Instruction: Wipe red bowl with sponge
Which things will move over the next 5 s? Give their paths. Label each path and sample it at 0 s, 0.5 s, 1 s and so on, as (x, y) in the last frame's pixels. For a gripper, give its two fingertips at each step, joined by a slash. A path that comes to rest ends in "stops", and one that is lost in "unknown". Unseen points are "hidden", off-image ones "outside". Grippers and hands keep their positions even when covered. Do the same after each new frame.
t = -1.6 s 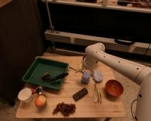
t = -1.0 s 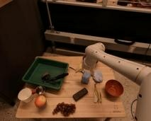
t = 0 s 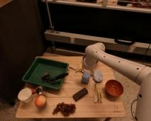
robot's right gripper: (91, 73)/(76, 72) (91, 73)/(76, 72) (91, 74)/(76, 72) (91, 74)/(76, 72) (91, 74)/(76, 72) (90, 74)/(76, 72) (90, 74)/(76, 72) (91, 75)/(77, 74) (91, 77)/(77, 75) (90, 78)/(76, 75) (90, 78)/(76, 75)

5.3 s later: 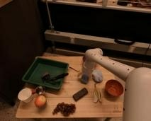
blue sponge: (85, 77) (84, 77) (87, 76) (96, 82) (105, 88) (108, 89) (111, 90) (114, 90) (116, 90) (116, 90) (116, 91)
robot's right gripper: (87, 79)/(77, 77) (83, 78)/(82, 78) (85, 76)/(84, 76) (90, 76)/(89, 76) (104, 86)/(103, 86) (109, 92)/(108, 91) (110, 88)/(109, 88) (112, 88)/(111, 87) (114, 89)/(113, 88) (112, 88)/(111, 87) (113, 89)/(112, 88)

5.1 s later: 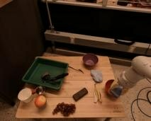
blue sponge: (117, 91) (121, 95) (123, 95) (119, 89) (114, 86) (111, 88) (108, 92) (115, 94) (119, 95) (117, 90) (116, 87)
robot's right gripper: (115, 90)/(113, 89) (120, 95)/(119, 94) (121, 94)/(120, 94) (117, 88)/(116, 88) (111, 84)/(110, 83) (109, 86)/(108, 86) (106, 91)/(105, 91) (113, 93)/(112, 93) (117, 94)/(116, 94) (115, 89)/(114, 89) (116, 86)/(114, 85)

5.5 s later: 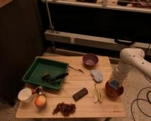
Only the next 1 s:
blue sponge: (114, 84) (110, 86) (106, 87)
robot's right gripper: (112, 83)/(111, 83) (106, 82)/(105, 82) (103, 85)/(102, 85)

